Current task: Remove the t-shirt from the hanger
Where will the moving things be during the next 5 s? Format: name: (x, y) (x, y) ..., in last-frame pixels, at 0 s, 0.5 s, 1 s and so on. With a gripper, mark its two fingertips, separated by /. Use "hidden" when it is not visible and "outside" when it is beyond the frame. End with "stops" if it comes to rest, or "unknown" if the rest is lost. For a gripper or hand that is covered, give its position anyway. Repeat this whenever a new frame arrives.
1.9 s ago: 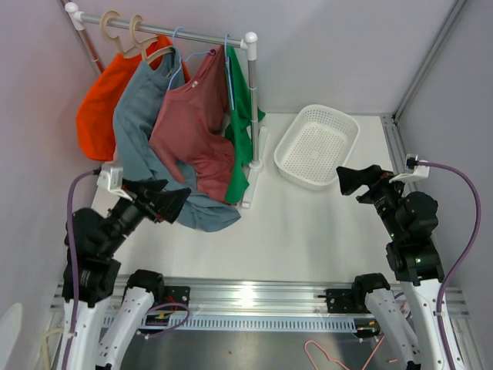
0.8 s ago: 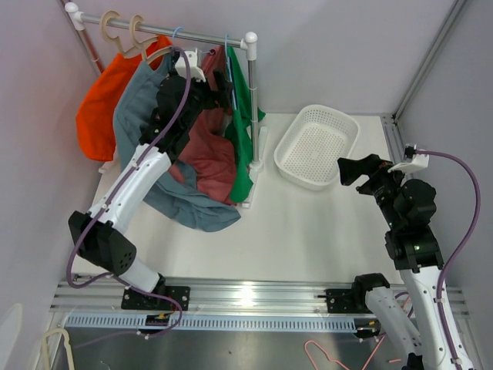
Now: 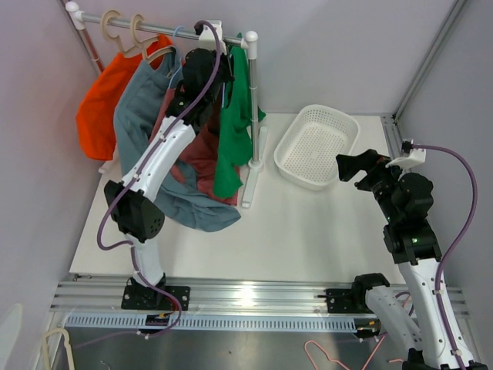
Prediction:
green t-shirt: (235, 123) (223, 120) (219, 156) (221, 168) (220, 170) (220, 192) (227, 202) (246, 184) (297, 129) (327, 101) (317, 131)
light blue wire hanger: (228, 68) (214, 61) (204, 107) (202, 119) (205, 122) (200, 134) (188, 173) (143, 243) (150, 239) (160, 228) (173, 201)
robot's left gripper: (228, 57)/(228, 57) (212, 41)/(212, 41) (207, 100)/(207, 100) (194, 96)/(194, 96) (199, 100)/(199, 100) (192, 97)/(192, 97) (200, 127)/(200, 127) (135, 204)/(135, 204) (156, 199)/(156, 199) (158, 193)/(158, 193) (178, 165)/(178, 165)
robot's right gripper: (338, 155)/(363, 161) (336, 156)/(360, 161) (291, 169)/(309, 159) (222, 218)/(234, 191) (197, 226)/(210, 199) (208, 256)/(208, 256) (233, 215)/(233, 215) (269, 160)/(269, 160) outside (329, 11)/(329, 11) (322, 100)/(322, 100)

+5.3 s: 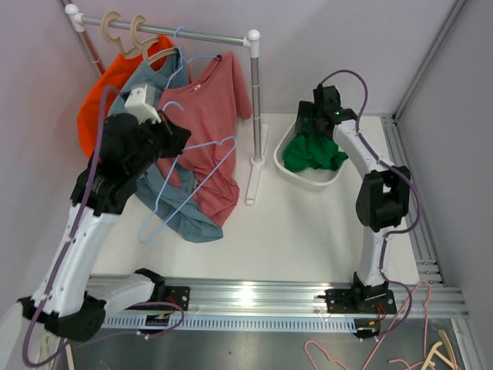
dusty red t-shirt: (200, 134) (200, 134) (200, 134) (200, 134) (200, 134) (200, 134) (200, 134) (200, 134) (204, 136) (202, 136) (198, 152)
light blue wire hanger: (186, 170) (191, 136) (205, 102) (225, 92) (238, 93) stops
light blue wire hanger: (189, 82) (189, 82) (189, 82) (189, 82) (189, 82) (189, 82) (189, 82) (189, 82) (195, 82) (187, 80) (172, 100)
robot's left gripper: (189, 132)/(189, 132) (194, 91)/(194, 91) (208, 57)/(208, 57) (237, 61)/(237, 61) (226, 71)/(246, 75) (169, 62)/(198, 69) (173, 63)/(195, 65) (180, 58)/(193, 59) (190, 62)/(190, 62) (189, 51)/(189, 51) (154, 83)/(154, 83)
robot's right gripper: (300, 129)/(325, 133) (320, 87)/(351, 94) (319, 122)/(349, 127) (315, 123)/(344, 128) (313, 123)/(342, 127) (309, 130)/(338, 133) (309, 127)/(338, 130) (309, 127)/(338, 129) (309, 127)/(338, 129) (309, 127)/(338, 130) (250, 169)/(268, 152)

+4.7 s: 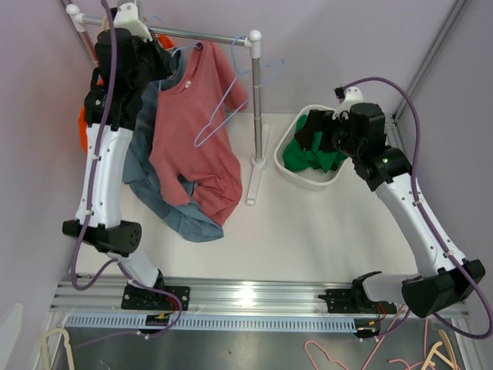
dusty red t-shirt: (198, 135) (197, 166) (199, 175) (201, 183) (213, 208) (233, 198) (268, 161) (307, 120) (319, 107) (319, 131) (318, 154)
light blue wire hanger: (176, 77) (168, 119) (171, 131) (172, 138) (176, 150) (154, 208) (158, 224) (170, 211) (173, 198) (173, 169) (174, 139)
robot's left gripper: (168, 55)/(168, 55) (155, 103)/(155, 103) (160, 118)/(160, 118) (160, 124)/(160, 124) (174, 117)/(174, 117) (125, 202)/(125, 202) (161, 199)/(161, 199) (173, 186)/(173, 186) (169, 175)/(169, 175) (167, 146)/(167, 146) (167, 110)/(167, 110)
robot's right gripper: (295, 135)/(322, 133) (212, 218)/(221, 190) (182, 231)/(192, 208) (184, 234)/(184, 234) (208, 269)/(208, 269) (266, 195)/(266, 195) (303, 74)/(303, 74) outside outside (321, 132)/(321, 132) (313, 172)/(317, 174)

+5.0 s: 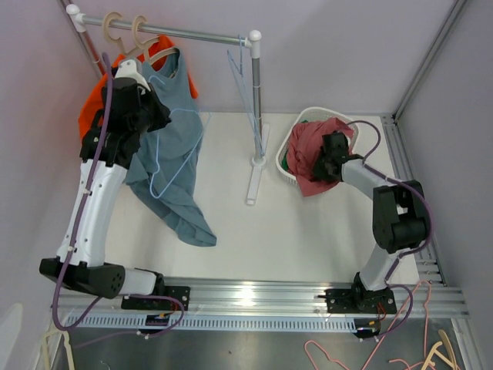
grey-blue t-shirt: (161, 146) (161, 146) (161, 146) (161, 146) (161, 146) (161, 146) (161, 146) (162, 146) (165, 144) (164, 142) (173, 156)
light blue wire hanger: (174, 139) (176, 110) (191, 87) (218, 88) (221, 90) (232, 87) (226, 90) (227, 91) (220, 88) (217, 85) (224, 86)
beige plastic hanger: (148, 72) (148, 72) (148, 72) (148, 72) (148, 72) (148, 72) (148, 72) (148, 72) (150, 70) (143, 69) (153, 96)
robot's left gripper: (167, 110)/(167, 110) (164, 83)/(164, 83) (181, 57)/(181, 57) (221, 64)/(221, 64) (195, 73)/(224, 75) (127, 65)/(160, 63) (129, 61)/(154, 55) (138, 52)/(155, 48) (147, 51)/(147, 51) (133, 51)/(133, 51) (142, 75)/(142, 75)
robot's right gripper: (313, 172)/(317, 174) (314, 129)/(338, 139) (334, 114)/(361, 126) (331, 122)/(357, 133) (328, 122)/(354, 133) (319, 122)/(344, 132) (319, 113)/(344, 123) (319, 112)/(344, 122) (321, 111)/(346, 121) (288, 121)/(314, 120) (205, 190)/(216, 160)

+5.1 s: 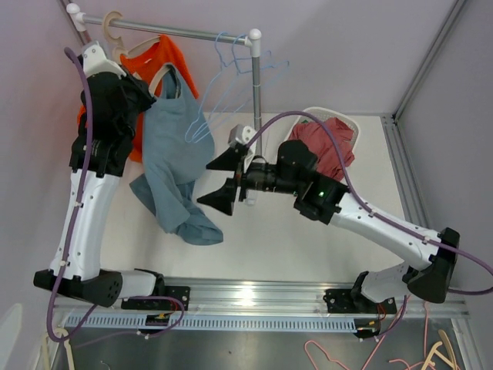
grey-blue t-shirt: (175, 158) (175, 172) (176, 186) (176, 189) (179, 197) (198, 203) (262, 191) (333, 159) (318, 112) (318, 100) (313, 121)
beige plastic hanger: (154, 100) (158, 119) (164, 126) (163, 131) (164, 146) (143, 217) (144, 222) (154, 214) (161, 205) (164, 194) (168, 165)
robot's left gripper: (144, 83)/(144, 83) (146, 102)/(146, 102) (160, 100)/(160, 100) (158, 96)/(158, 96) (163, 110)/(163, 110) (122, 191)/(122, 191) (135, 191)/(135, 191) (144, 182)/(144, 182) (155, 176)/(155, 176) (160, 168)/(160, 168) (166, 138)/(166, 138)
robot's right gripper: (197, 198)/(206, 166) (155, 213)/(162, 195) (170, 243)/(170, 243) (174, 275)/(174, 275) (202, 248)/(202, 248) (235, 207)/(235, 207) (312, 133)/(312, 133) (332, 1)/(332, 1) outside (364, 22)/(364, 22) (325, 138)/(325, 138)

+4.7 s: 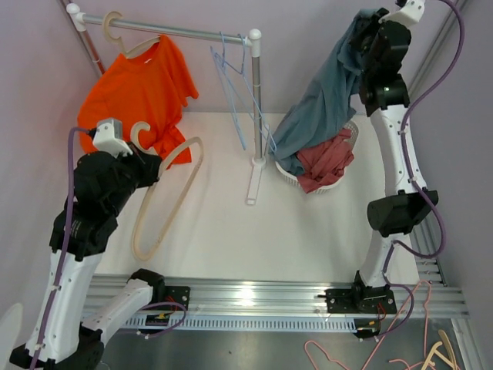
grey-blue t-shirt: (322, 104) (307, 132) (302, 142) stops
light blue wire hanger: (246, 92) (246, 93) (247, 93) (248, 92) (249, 88) (250, 84) (253, 81) (250, 81) stops
light blue wire hanger: (227, 90) (228, 90) (228, 90) (229, 89) (231, 84) (233, 81) (234, 79) stops
beige plastic hanger: (165, 188) (169, 150) (168, 126) (171, 112) (183, 97) (196, 86) (205, 89) (199, 75) (207, 77) (214, 76) (215, 71)
metal clothes rack: (172, 99) (172, 99) (172, 99) (173, 98) (177, 96) (180, 93) stops
robot's left gripper: (159, 157)/(159, 157) (167, 124)/(167, 124) (160, 92)/(160, 92) (162, 82)/(162, 82) (175, 65)/(175, 65) (200, 59)/(200, 59) (204, 64)/(204, 64) (195, 46)/(195, 46) (209, 43)/(209, 43) (220, 54)/(220, 54) (201, 51)/(226, 56)
robot's right gripper: (360, 23)/(360, 23) (310, 165)/(310, 165) (314, 151)/(318, 152) (314, 132)/(336, 138) (323, 115)/(347, 122) (321, 118)/(344, 124) (320, 117)/(344, 123) (319, 117)/(343, 123) (318, 117)/(342, 123) (316, 119)/(341, 125) (314, 121)/(339, 126)

